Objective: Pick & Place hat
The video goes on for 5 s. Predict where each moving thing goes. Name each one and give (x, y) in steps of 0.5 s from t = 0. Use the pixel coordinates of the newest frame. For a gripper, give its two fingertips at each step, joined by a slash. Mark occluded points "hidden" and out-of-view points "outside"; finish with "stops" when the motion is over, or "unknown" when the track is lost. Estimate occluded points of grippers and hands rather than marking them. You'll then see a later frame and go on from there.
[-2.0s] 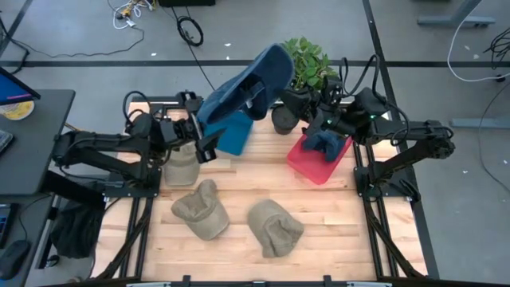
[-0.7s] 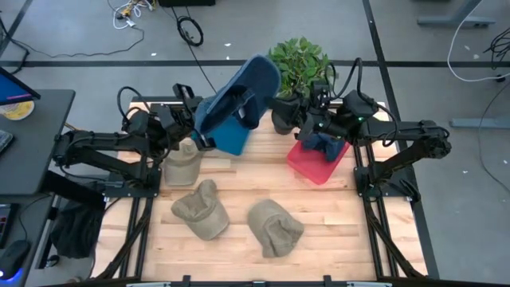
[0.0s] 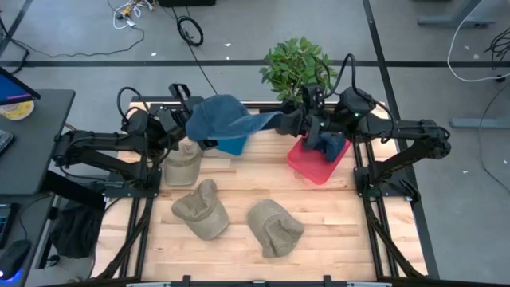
blue denim cap: (229, 118) (208, 115) (208, 116) (208, 115) (207, 115) (206, 117) (205, 118) (204, 118) (208, 119) (218, 121) (222, 124)
robot's left gripper: (217, 96)/(217, 97) (204, 91)/(204, 91) (201, 90)/(201, 90) (201, 90)/(201, 91) (202, 91)/(202, 91) (203, 91)/(203, 91) (203, 91)/(203, 91) (203, 91)/(203, 91) (208, 94)/(208, 94) (214, 98)/(214, 98) (215, 99)/(215, 99)
robot's right gripper: (266, 117)/(260, 111) (286, 118)/(281, 113) (273, 124)/(272, 123) (261, 117)/(255, 126) (255, 111)/(247, 121) (247, 113)/(240, 124) (244, 129)/(239, 140) (242, 132)/(238, 143) (241, 124)/(238, 133) (241, 123)/(239, 129) (240, 126)/(240, 127)

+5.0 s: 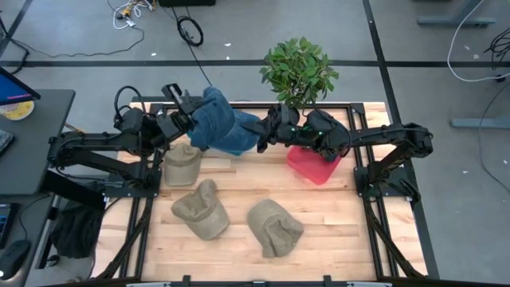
blue denim cap: (222, 124) (226, 116) (227, 119) (238, 109) (270, 114) (307, 143) (323, 152) (323, 144) (323, 137) (324, 142) (321, 149)
robot's left gripper: (215, 99)/(215, 99) (214, 96)/(220, 104) (200, 81)/(216, 101) (180, 73)/(197, 93) (186, 78)/(201, 98) (184, 77)/(201, 96) (185, 77)/(201, 96) (185, 77)/(201, 96) (186, 77)/(201, 96) (187, 79)/(202, 97) (189, 80)/(204, 99)
robot's right gripper: (240, 126)/(240, 127) (246, 119)/(246, 120) (248, 124)/(248, 125) (263, 113)/(263, 113) (294, 122)/(294, 122) (333, 143)/(332, 143) (342, 162)/(342, 162) (337, 159)/(337, 159) (336, 141)/(336, 141) (339, 144)/(339, 144) (339, 154)/(339, 154)

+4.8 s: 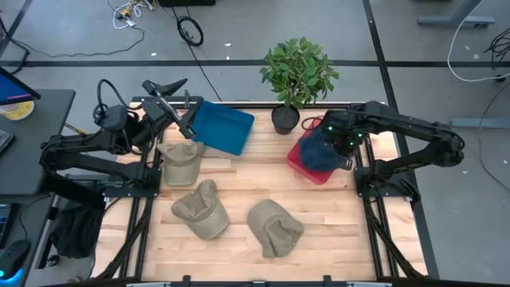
robot's right gripper: (337, 153)/(338, 153) (331, 152)/(331, 152) (329, 151)/(329, 150) (336, 151)/(336, 151) (323, 147)/(323, 146) (324, 151)/(324, 151) (325, 157)/(325, 157) (321, 154)/(321, 153) (322, 150)/(322, 150) (322, 155)/(322, 155) (320, 147)/(320, 147)

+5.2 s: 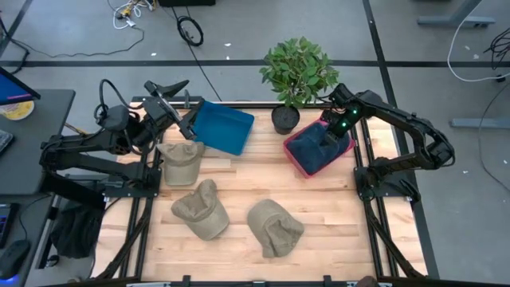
robot's left gripper: (189, 81)/(204, 99) (189, 81)/(204, 99) (189, 81)/(204, 99) (189, 81)/(204, 99) (189, 81)/(204, 99) (189, 81)/(204, 99) (190, 81)/(204, 99) (190, 82)/(205, 100) (192, 82)/(206, 98) (210, 112)/(218, 128) (219, 147)/(224, 156)
robot's right gripper: (321, 145)/(321, 145) (319, 143)/(319, 143) (315, 149)/(315, 149) (315, 149)/(316, 148) (315, 145)/(321, 143) (323, 141)/(332, 137) (333, 134)/(340, 129) (351, 130)/(352, 130) (337, 140)/(337, 140) (301, 152)/(301, 152) (283, 179)/(283, 179)

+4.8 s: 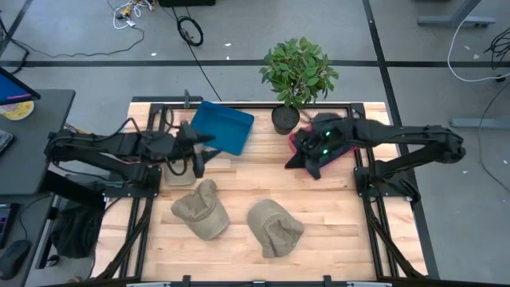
robot's left gripper: (216, 138)/(221, 150) (221, 154)/(225, 162) (211, 167)/(215, 174) (229, 179)/(231, 183) (206, 186)/(207, 190) (194, 181)/(198, 189) (197, 182)/(200, 195) (201, 180)/(200, 194) (205, 185)/(204, 197) (199, 192)/(199, 204) (199, 201)/(198, 209)
robot's right gripper: (286, 168)/(286, 168) (280, 180)/(280, 180) (281, 184)/(281, 184) (282, 188)/(282, 188) (281, 188)/(281, 187) (278, 183)/(278, 183) stops

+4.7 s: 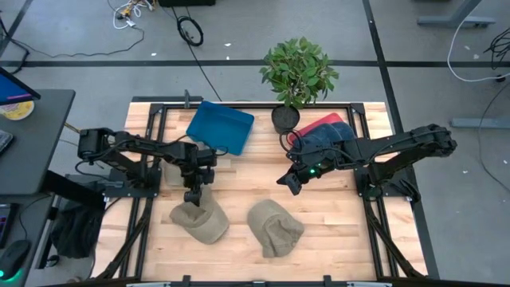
khaki cap: (201, 216) (204, 217) (207, 218) (210, 218) (225, 189) (230, 169) (227, 136) (219, 120) (226, 121) (226, 122) (229, 126)
robot's left gripper: (199, 196)/(198, 207) (202, 202)/(202, 207) (202, 208)/(202, 208) (213, 196)/(213, 196) (227, 174)/(227, 174) (226, 154)/(226, 154) (221, 121)/(221, 121) (213, 104)/(213, 104) (218, 102)/(218, 102) (222, 106)/(222, 106) (224, 112)/(224, 112)

